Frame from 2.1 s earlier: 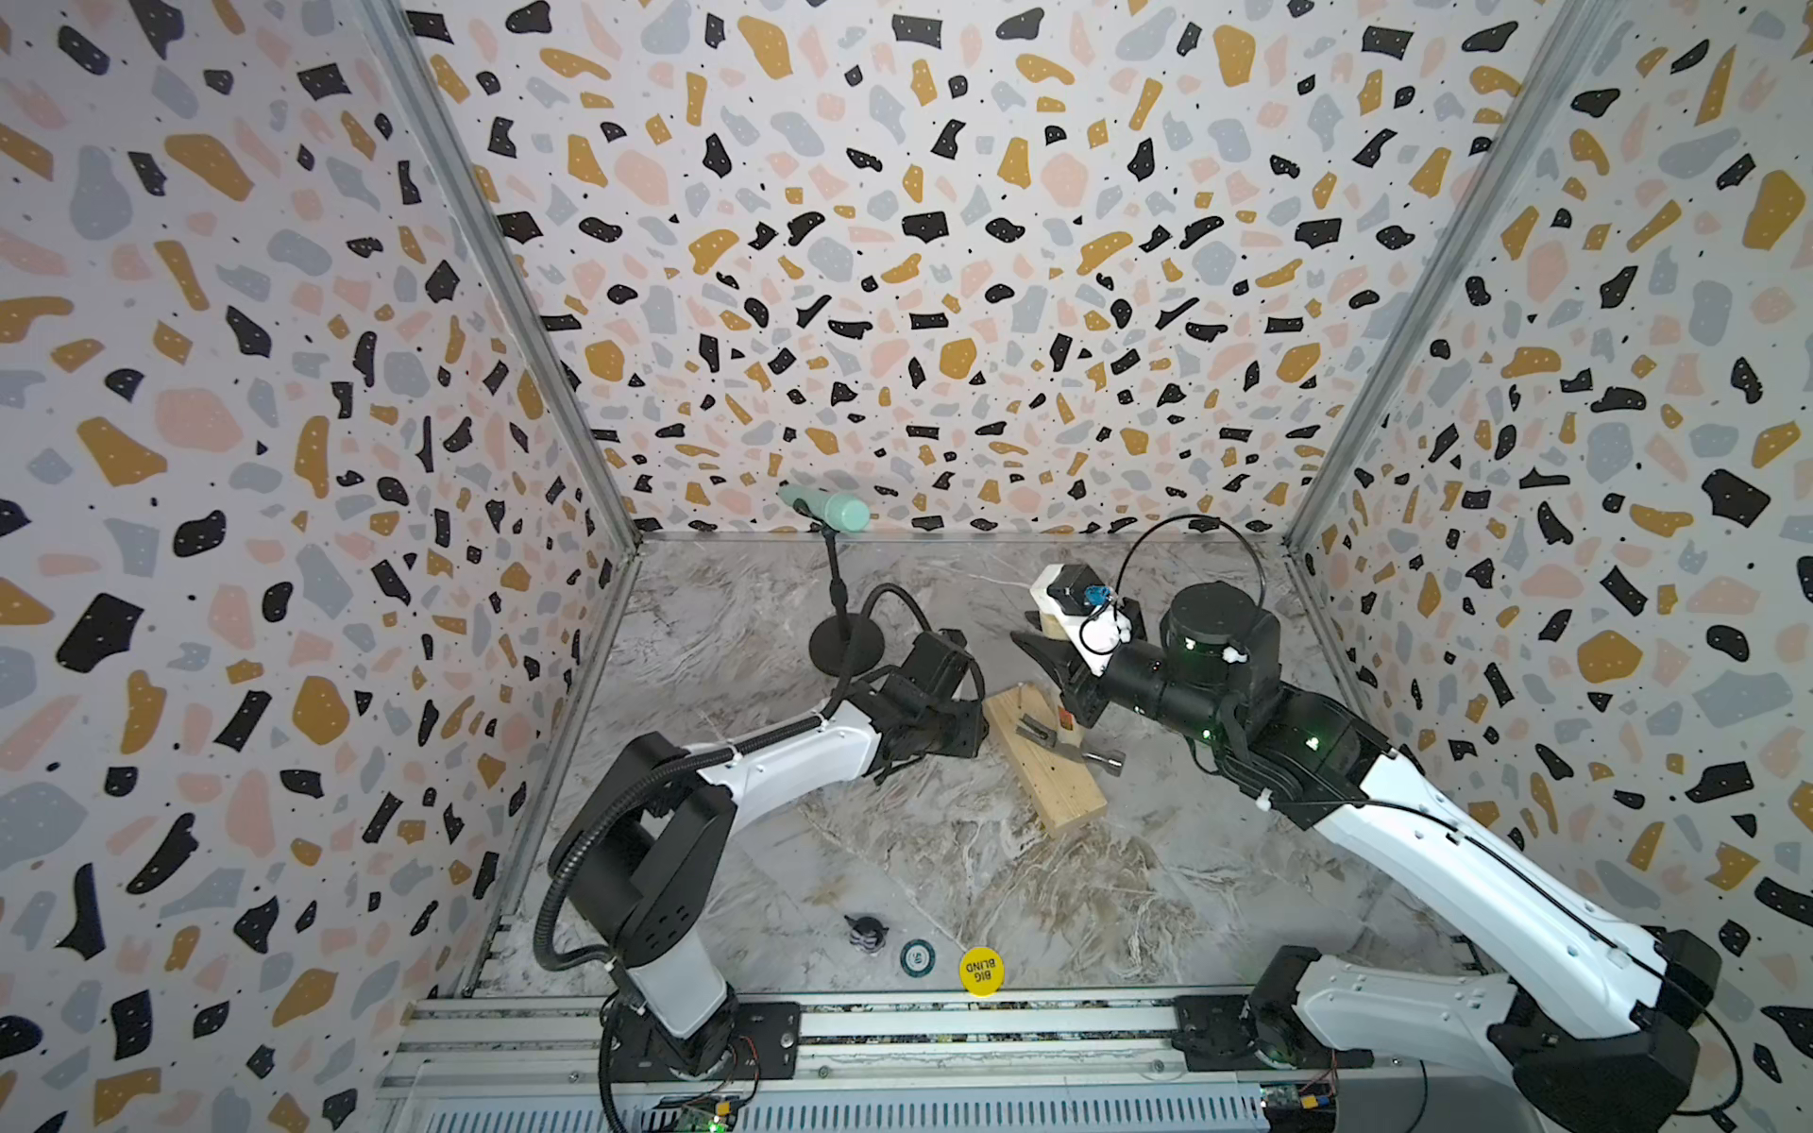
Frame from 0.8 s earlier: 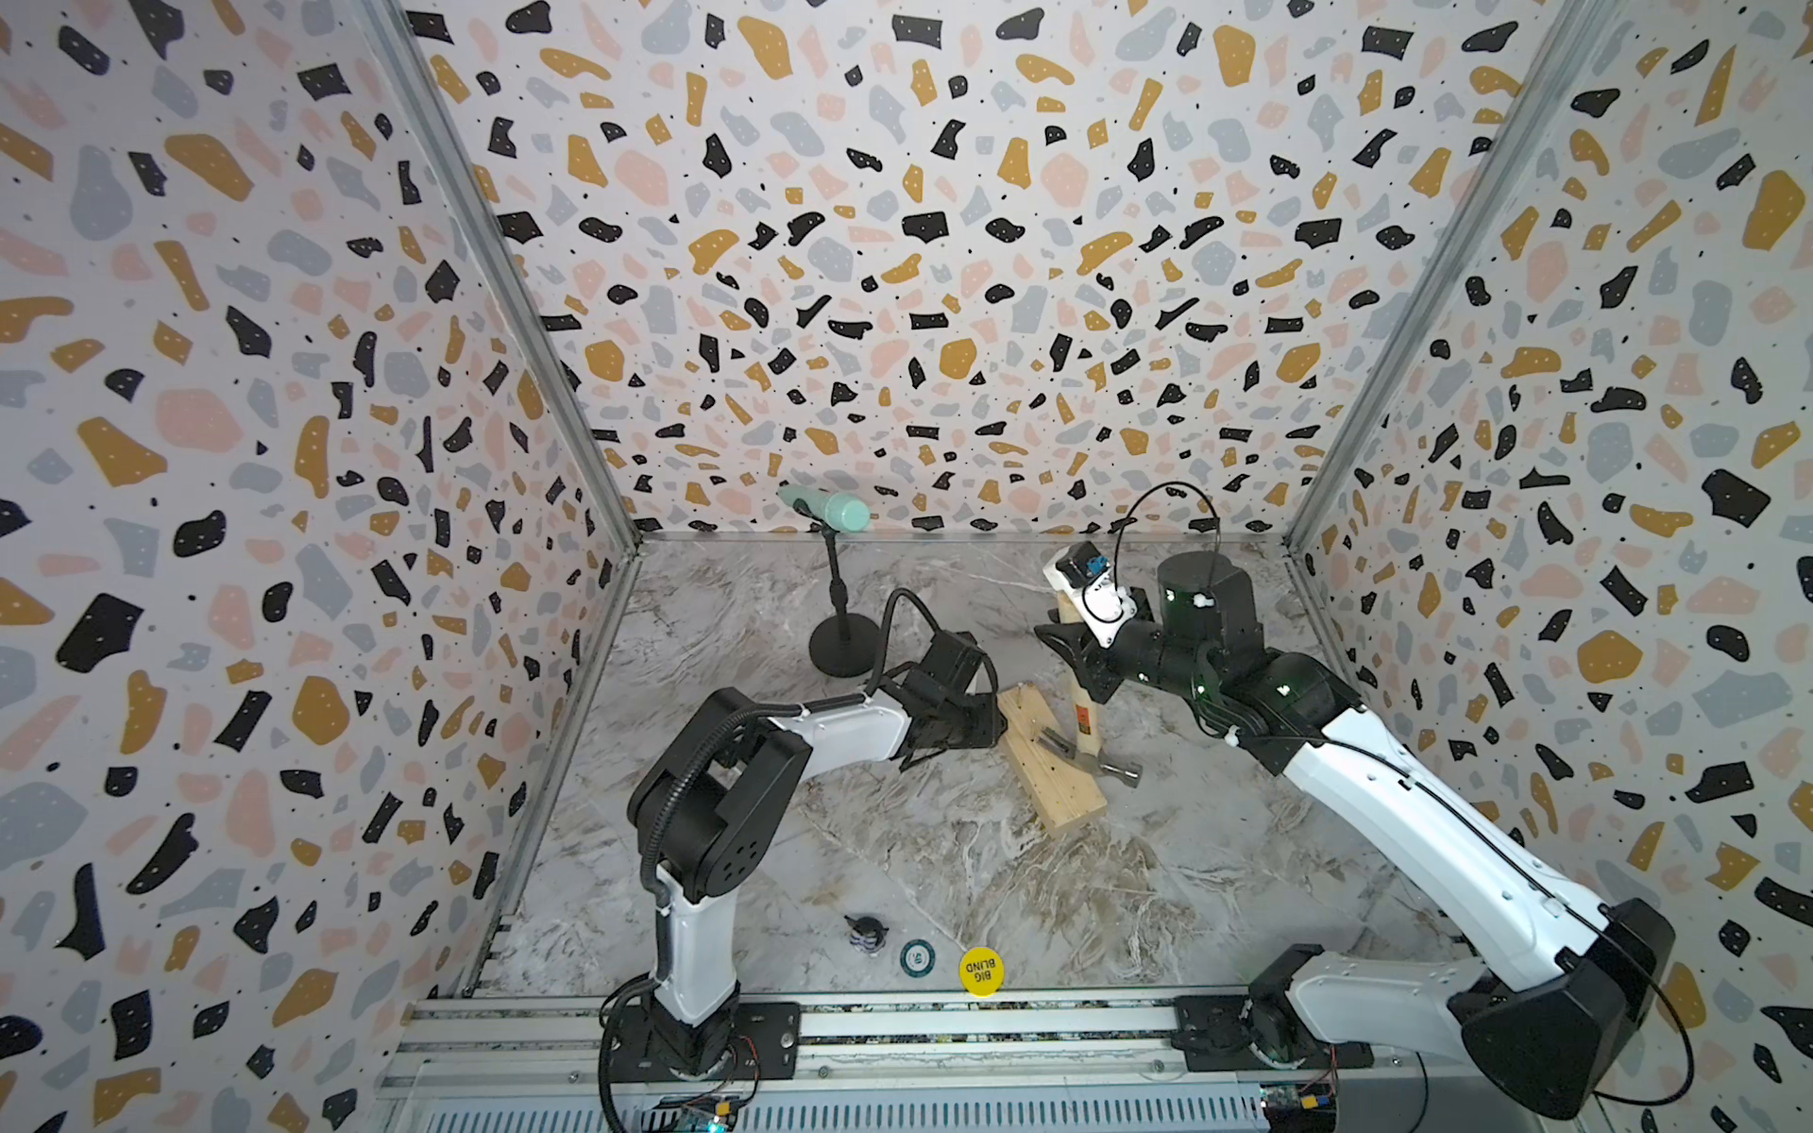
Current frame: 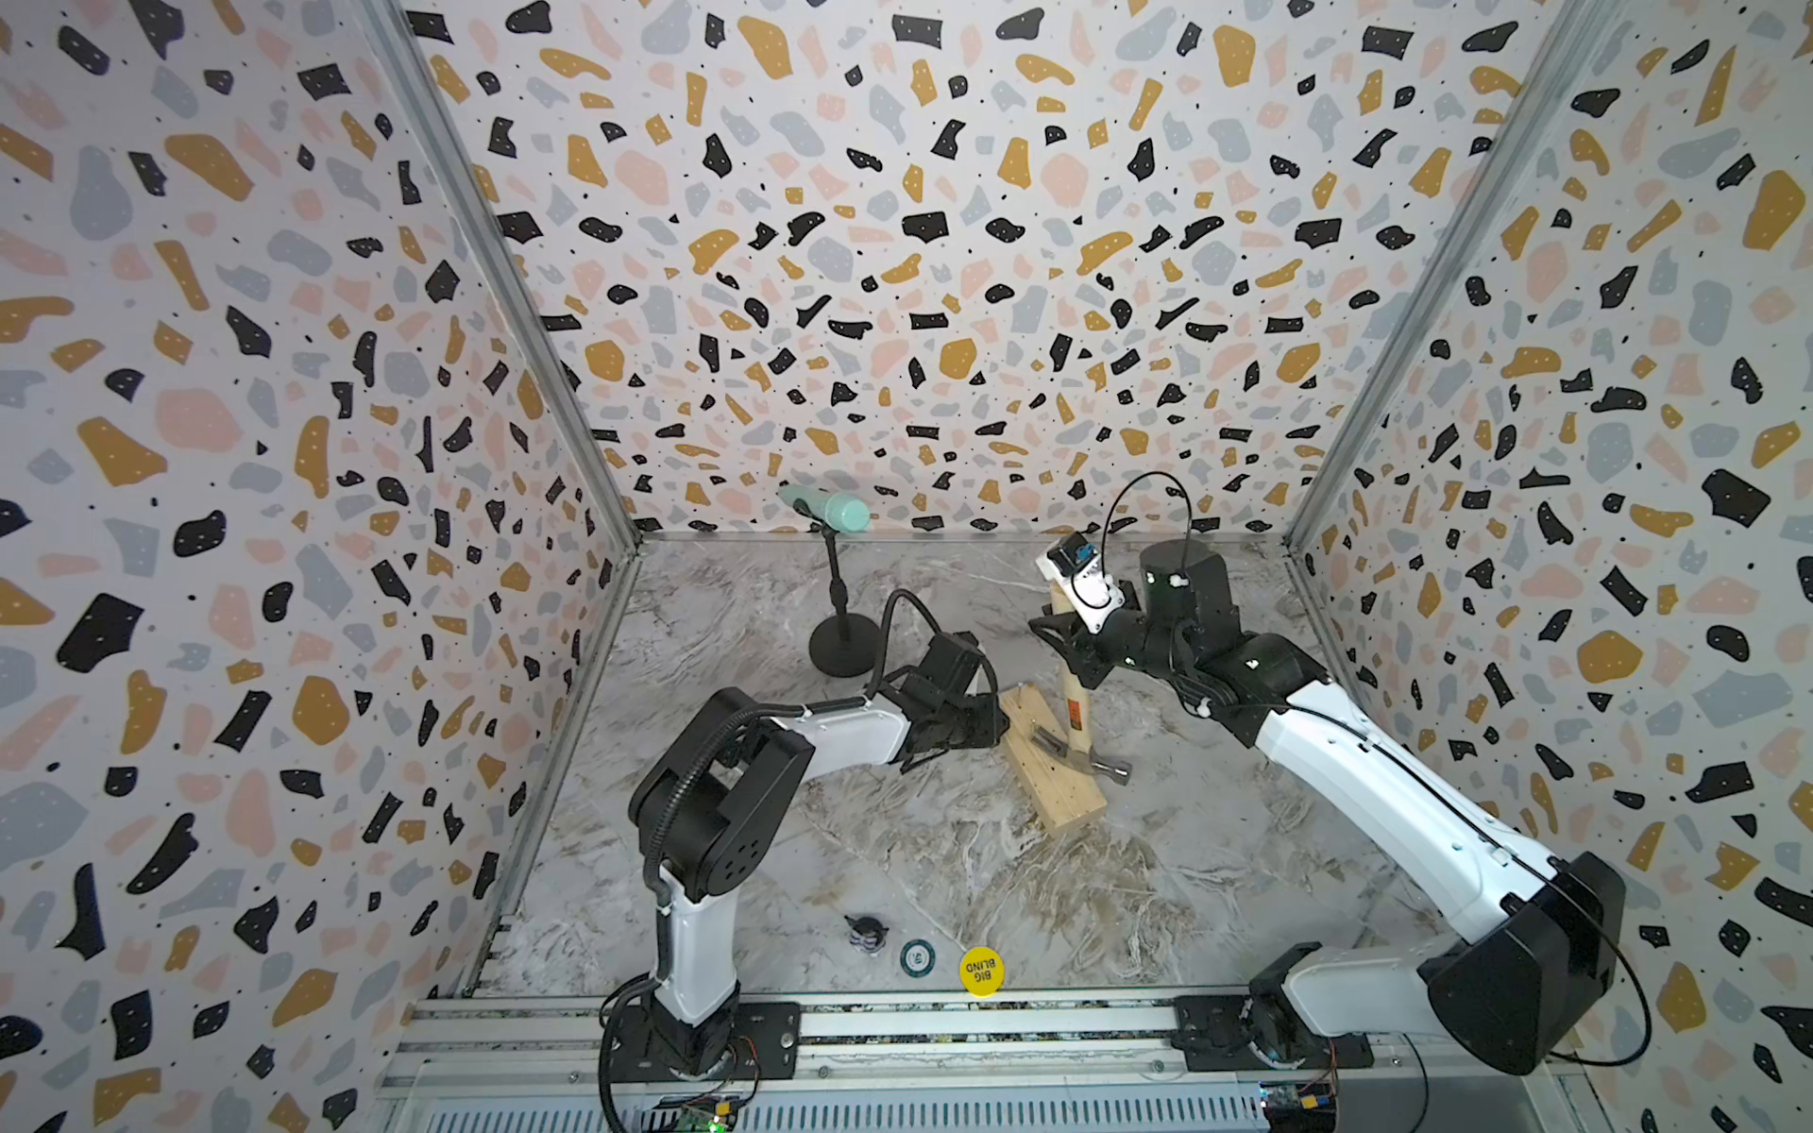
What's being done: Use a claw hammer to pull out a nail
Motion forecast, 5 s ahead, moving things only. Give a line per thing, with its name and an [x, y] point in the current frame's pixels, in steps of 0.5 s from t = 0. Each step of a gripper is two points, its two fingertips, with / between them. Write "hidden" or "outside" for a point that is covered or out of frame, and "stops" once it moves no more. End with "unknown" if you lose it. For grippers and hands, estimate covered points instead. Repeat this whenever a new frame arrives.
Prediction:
wooden-handled claw hammer: [1077, 691] [1074, 688] [1065, 683] [1067, 684] [1080, 696] [1094, 703] [1097, 707] [1101, 713] [1104, 716] [1108, 719] [1113, 727]
robot's right gripper: [1031, 624]/[1043, 613] [1029, 617]/[1040, 605] [1021, 609]/[1032, 598] [1022, 611]/[1033, 599] [1049, 624]/[1060, 612] [1074, 633]/[1085, 621] [1077, 639]/[1088, 626] [1087, 653]/[1098, 640] [1093, 659]/[1105, 646] [1099, 665]/[1110, 652] [1108, 676]/[1119, 663]

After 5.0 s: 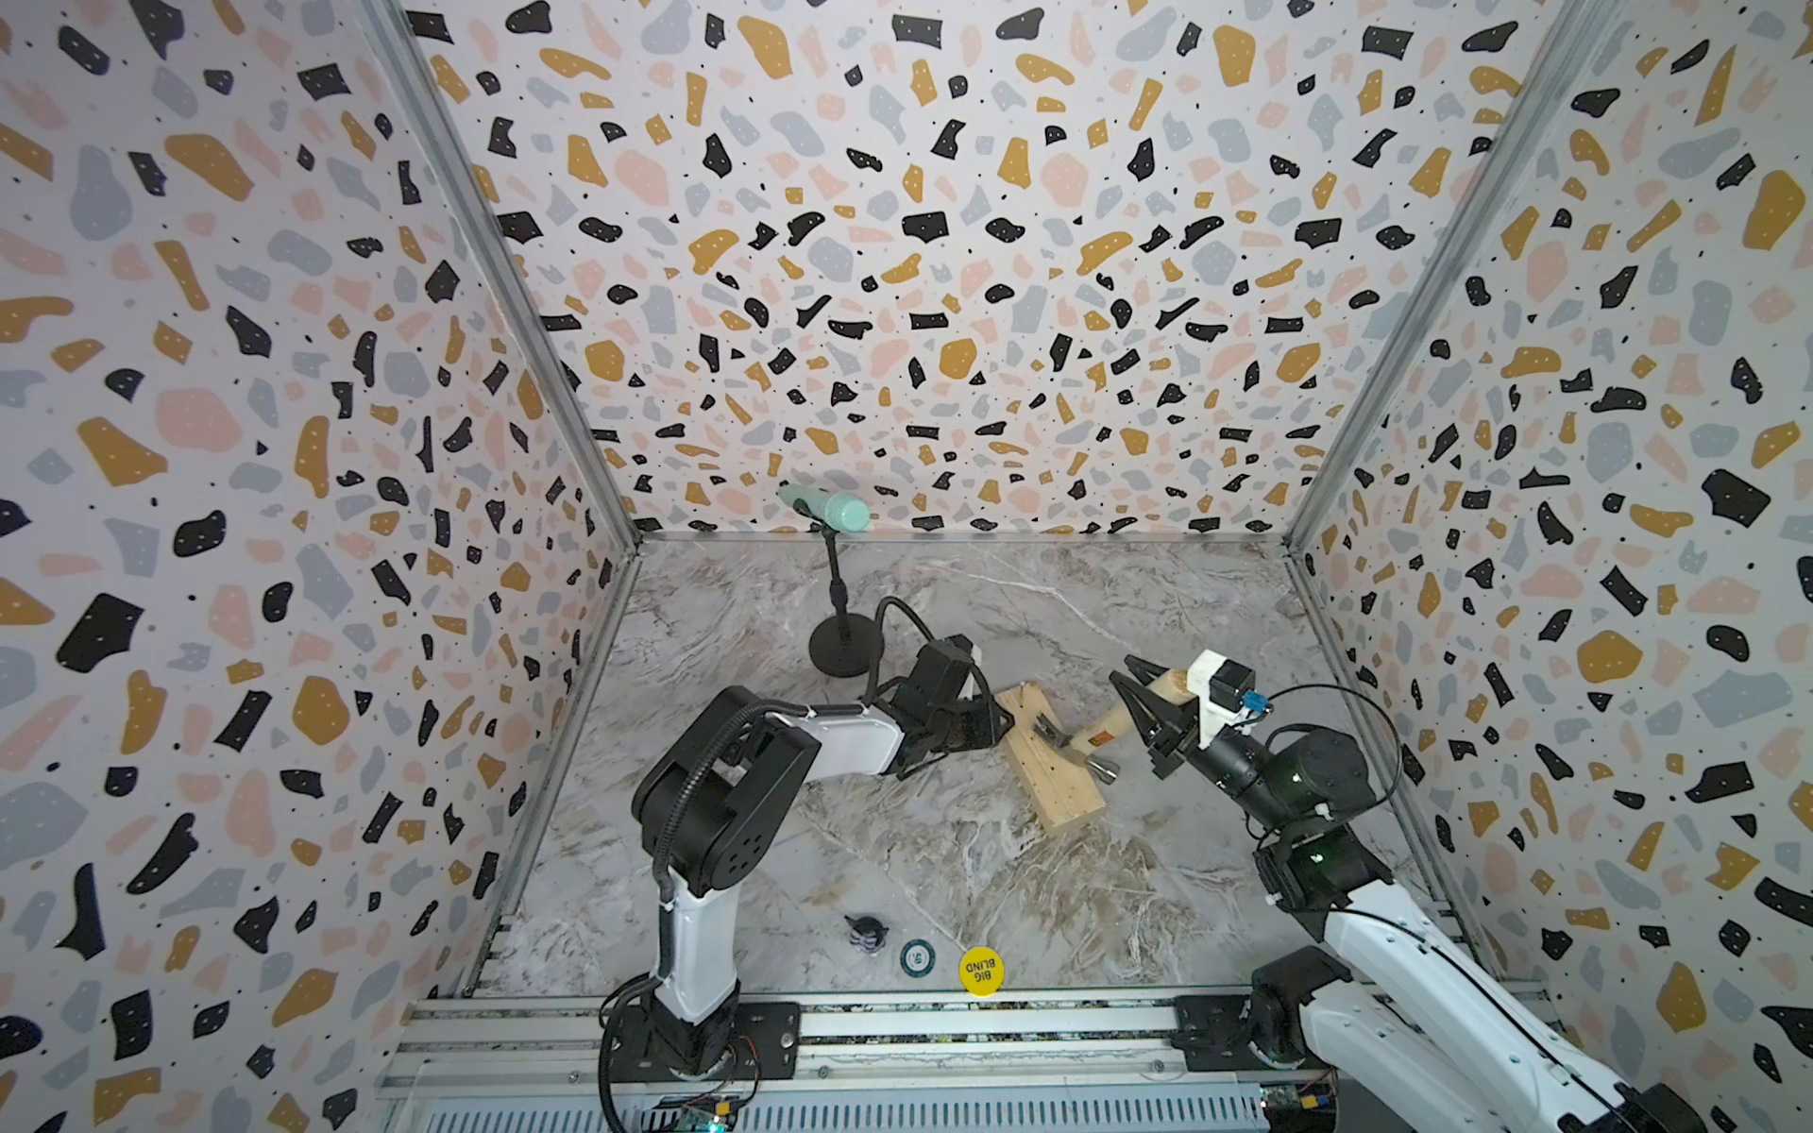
wooden-handled claw hammer: [1113, 728] [1119, 734] [1129, 739] [1135, 739] [1139, 735] [1140, 726] [1144, 716] [1149, 708] [1150, 702] [1138, 702] [1124, 700]
robot's left gripper: [996, 729]/[1010, 727] [997, 729]/[1010, 727] [997, 730]/[1010, 728] [997, 730]/[1010, 728] [998, 730]/[1011, 728] [998, 730]/[1011, 728] [998, 730]/[1011, 728] [997, 729]/[1011, 728] [982, 740]/[1003, 739] [960, 730]/[982, 732] [938, 709]/[961, 716]
robot's right gripper: [1108, 677]/[1120, 664] [1121, 684]/[1133, 672] [1139, 695]/[1152, 684] [1153, 693]/[1166, 683] [1168, 685]/[1182, 679] [1160, 655]/[1174, 650] [1160, 634]/[1175, 629] [1169, 602]/[1184, 597] [1149, 599]/[1164, 593] [1133, 597]/[1147, 592] [1122, 594]/[1135, 589]

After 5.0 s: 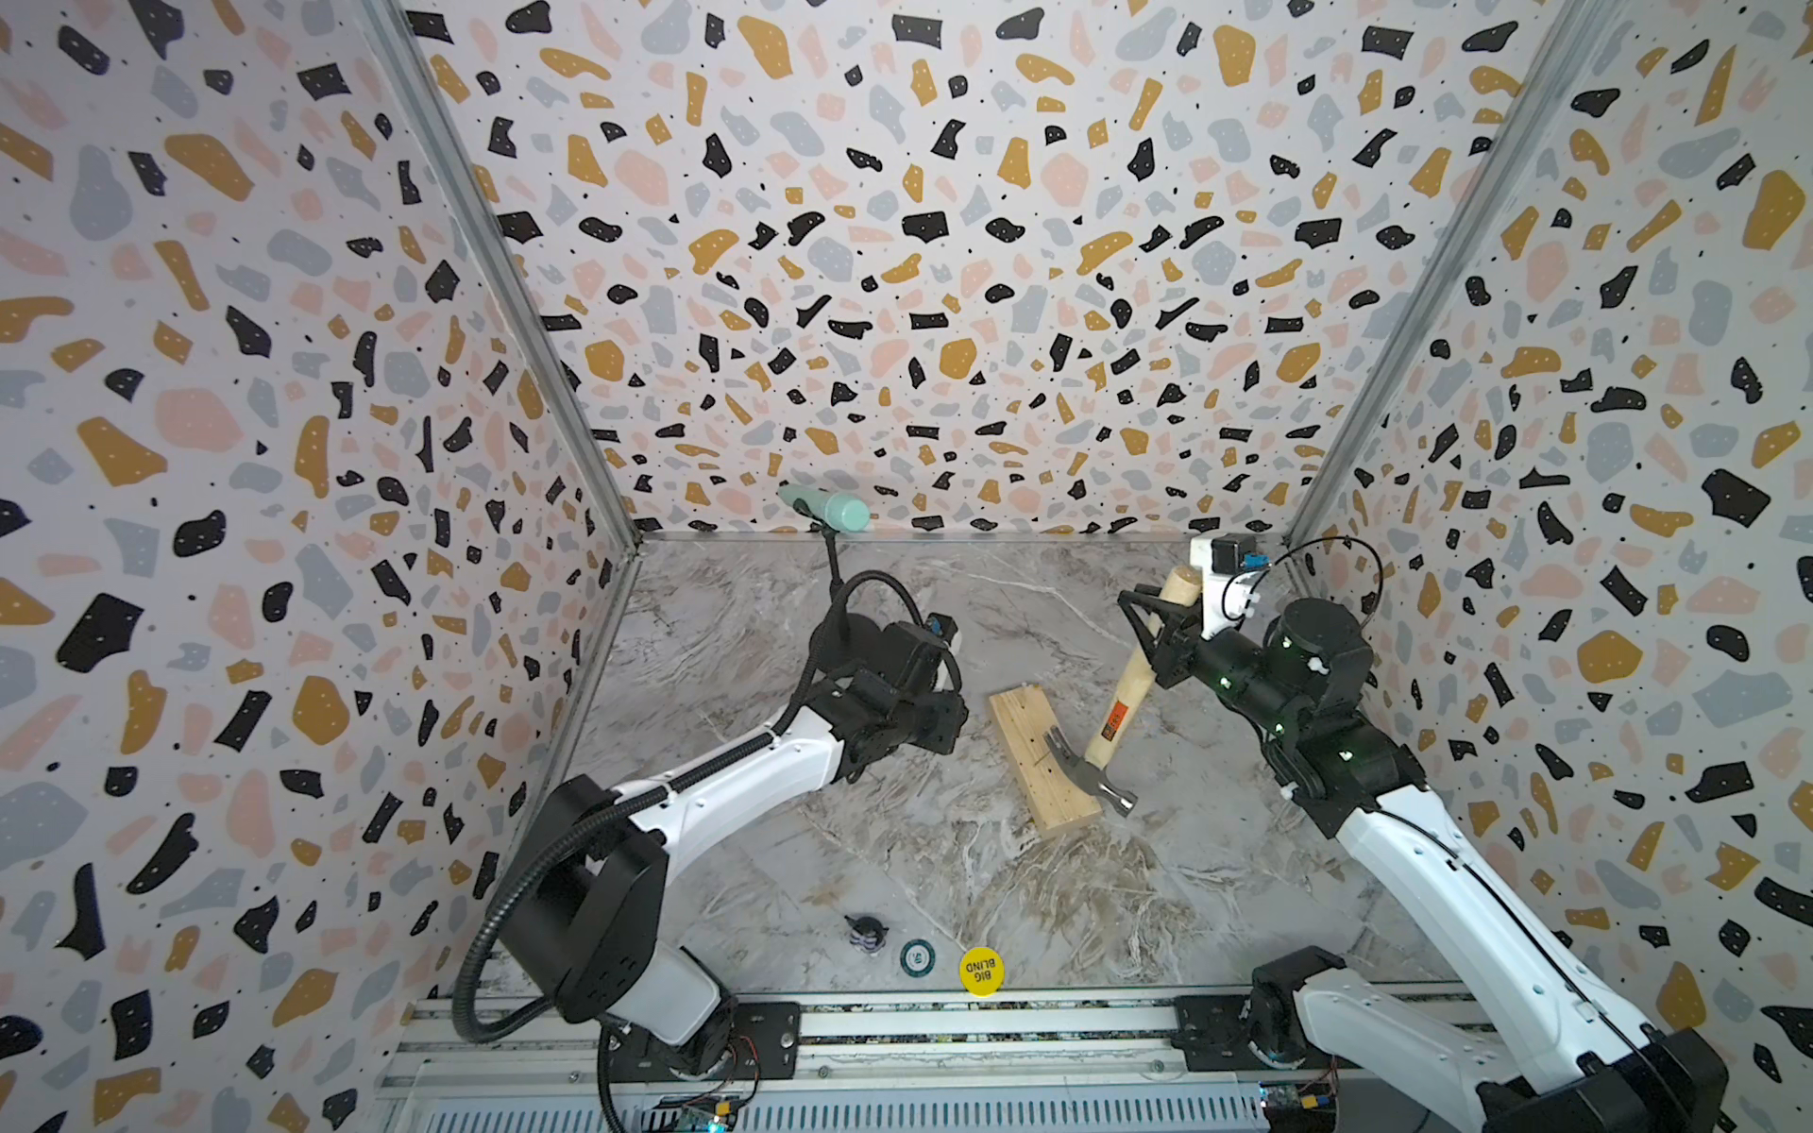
wooden-handled claw hammer: [1125, 700] [1119, 700] [1109, 700] [1113, 697] [1109, 697] [1100, 695] [1091, 694] stops
robot's left gripper: [940, 708]/[962, 716] [934, 721]/[956, 733] [937, 727]/[958, 741] [940, 734]/[960, 748] [953, 745]/[972, 760] [972, 760]/[990, 776] [979, 767]/[993, 782] stops
robot's right gripper: [1122, 594]/[1135, 590] [1123, 592]/[1134, 588] [1112, 589]/[1122, 586] [1121, 583]/[1129, 583] [1117, 578]/[1123, 578] [1098, 583]/[1103, 583] [1092, 576]/[1097, 576] stops

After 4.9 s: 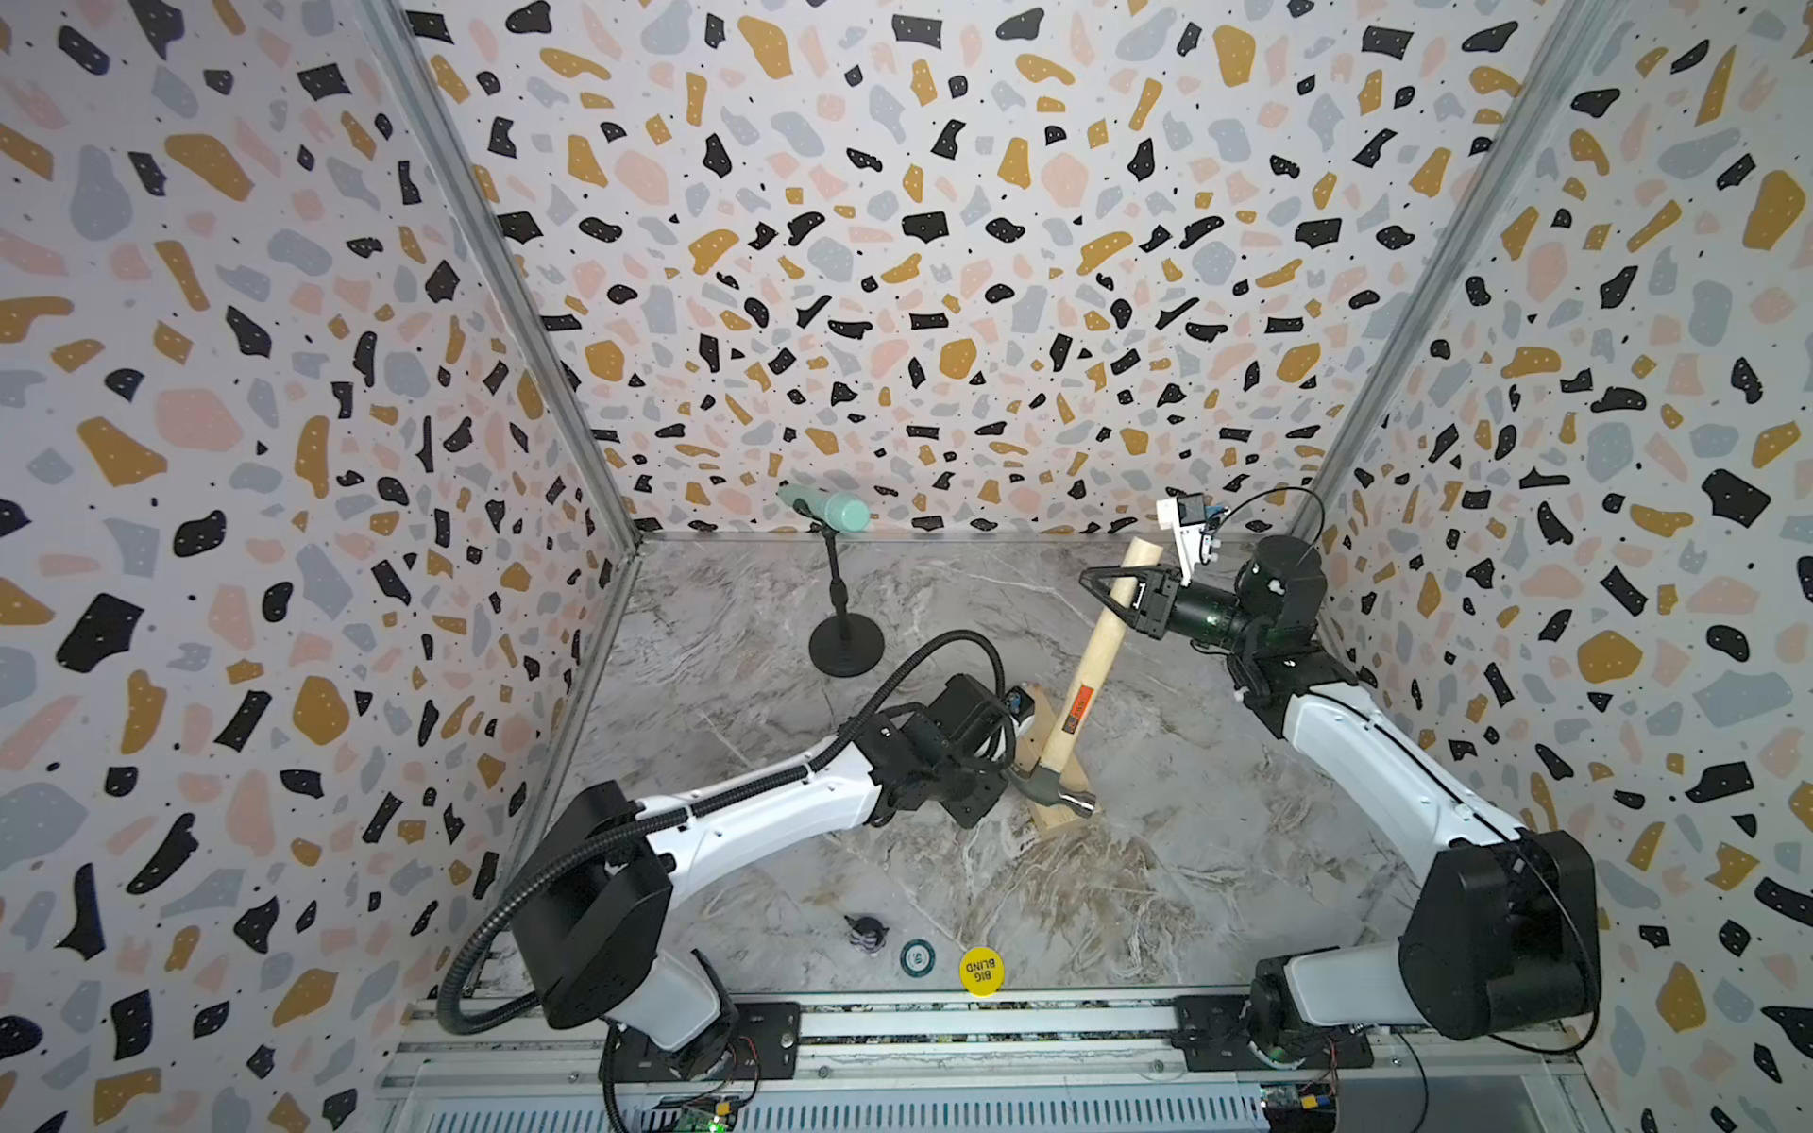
wooden-handled claw hammer: [1085, 691] [1085, 694] [1079, 697] [1085, 701] [1090, 706] [1088, 710] [1076, 713] [1068, 712] [1061, 713] stops
robot's left gripper: [984, 777]/[988, 781] [986, 779]/[987, 780] [983, 777]/[984, 777] [968, 762]/[969, 762] [937, 736]/[938, 737] [907, 737]/[907, 738] [897, 747]/[898, 747] [899, 761]/[900, 762] stops
robot's right gripper: [1081, 576]/[1085, 574] [1081, 576]/[1085, 574] [1074, 579]/[1078, 577] [1076, 588]/[1081, 586] [1083, 590]/[1089, 588] [1088, 586]/[1095, 583] [1064, 596]/[1074, 591] [1042, 613]/[1054, 605] [1033, 618]/[1045, 609] [1025, 623]/[1037, 613] [1020, 627]/[1032, 616]

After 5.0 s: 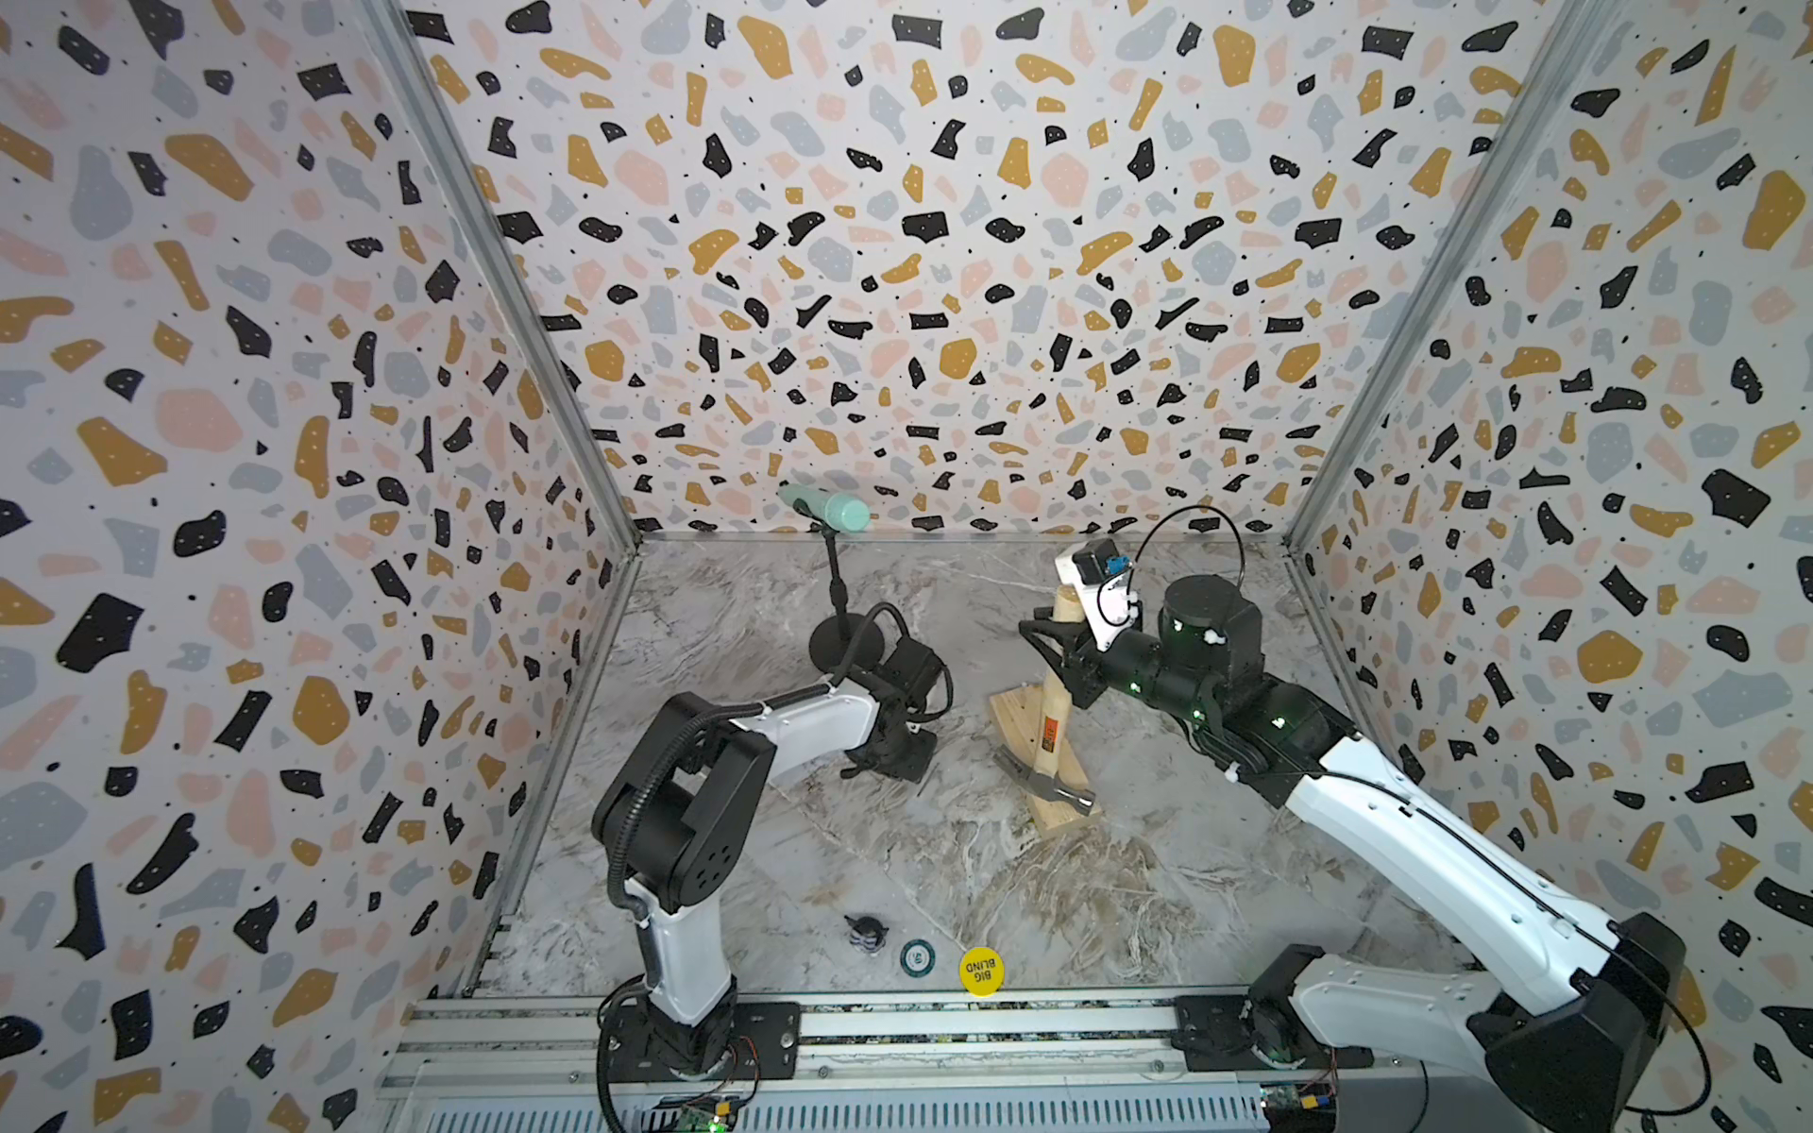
wooden-handled claw hammer: [1054, 717] [1051, 717] [1054, 700] [1065, 697] [1077, 695] [1085, 694] [1085, 694] [1079, 694] [1077, 683] [1069, 671] [1066, 662]
robot's left gripper: [902, 766]/[906, 767] [899, 763]/[907, 766] [902, 740]/[915, 745] [915, 718]/[936, 722] [962, 717]/[983, 717] [984, 734]/[1003, 733] [993, 734]/[1005, 733] stops
robot's right gripper: [1020, 627]/[1032, 616] [1017, 628]/[1029, 617] [1022, 611]/[1034, 600] [1029, 609]/[1043, 598] [1049, 599]/[1063, 589] [1053, 601]/[1067, 592] [1052, 602]/[1066, 593] [1048, 605]/[1062, 596] [1048, 594]/[1062, 586] [1039, 585]/[1053, 577] [1036, 577]/[1050, 570]

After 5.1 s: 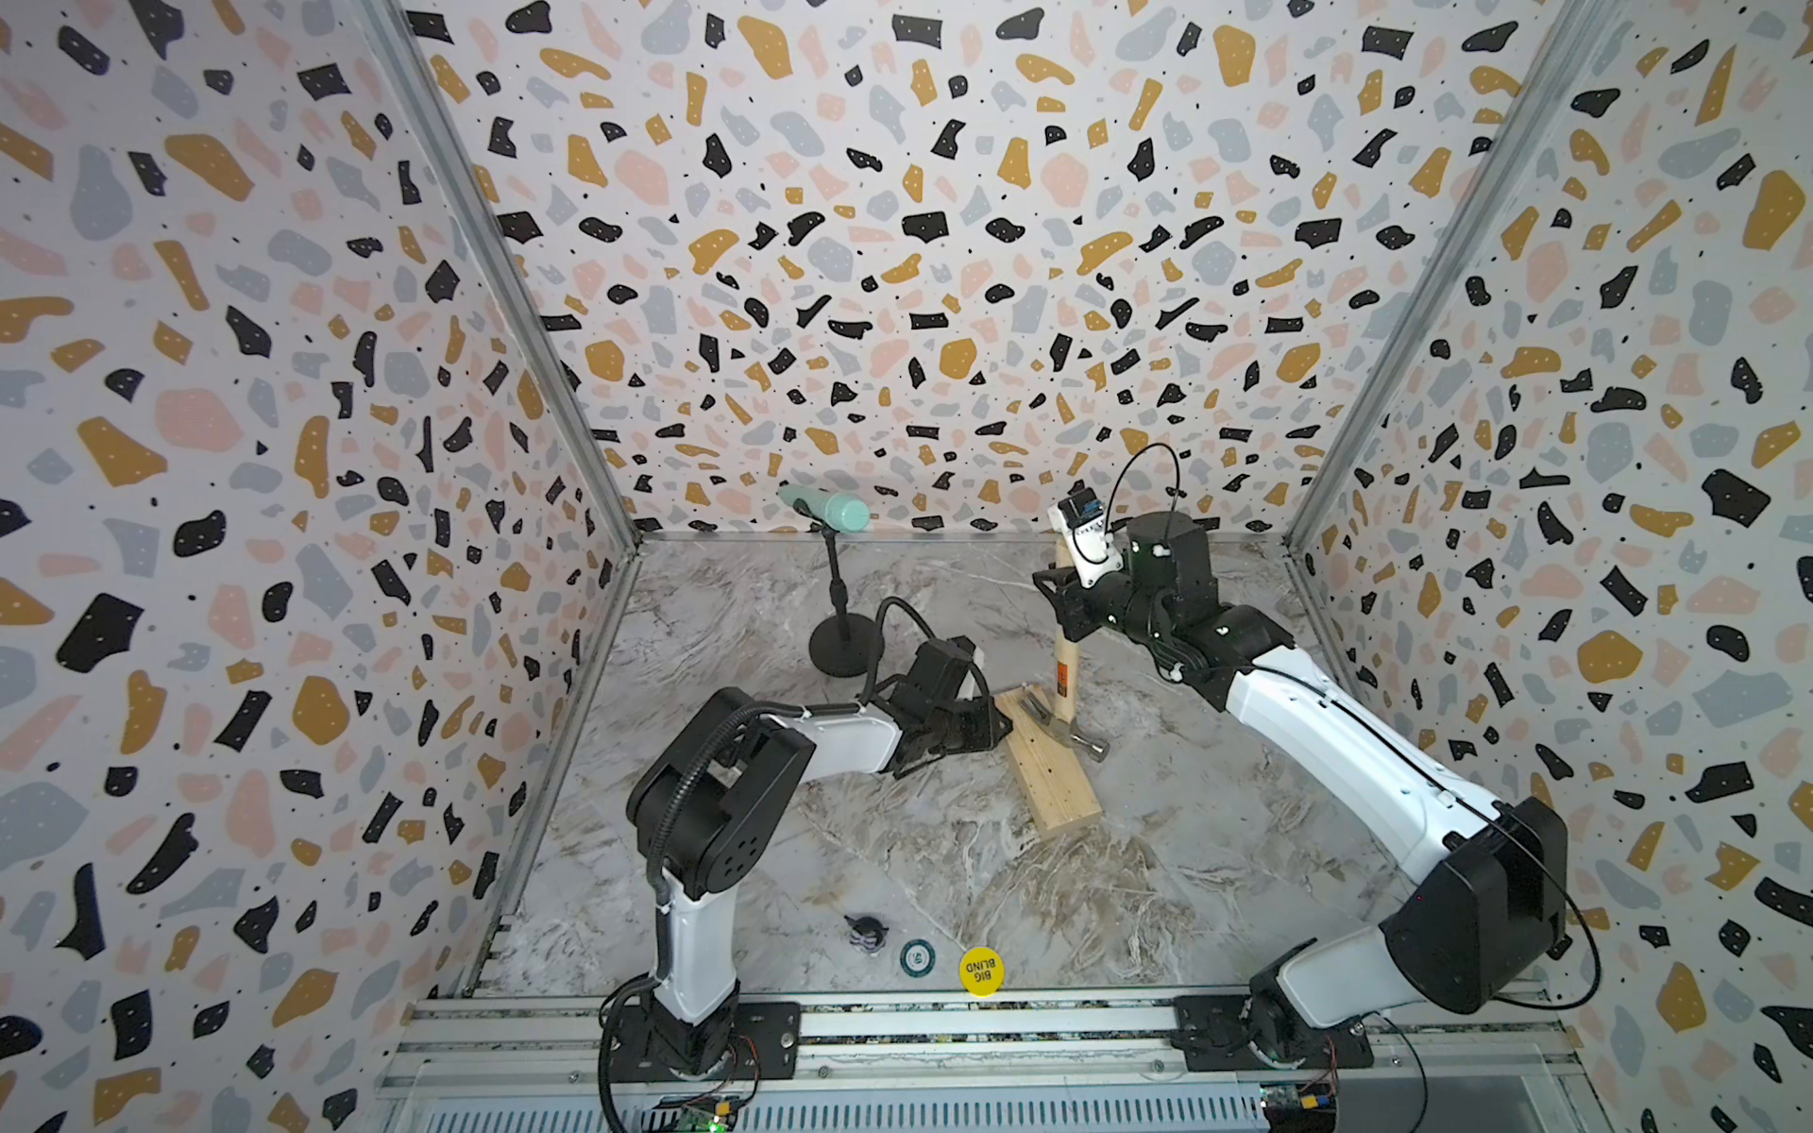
wooden-handled claw hammer: [1065, 660] [1065, 657] [1061, 653] [1060, 649] [1065, 657] [1076, 667] [1081, 672] [1087, 676] stops
robot's right gripper: [1037, 577]/[1050, 569] [1039, 570]/[1052, 563] [1033, 564]/[1046, 557] [1031, 562]/[1044, 555] [1036, 575]/[1048, 566] [1065, 587]/[1077, 578] [1069, 596]/[1081, 587] [1074, 604]/[1086, 594] [1077, 609]/[1089, 599] [1082, 616]/[1094, 605] [1086, 623]/[1097, 613]

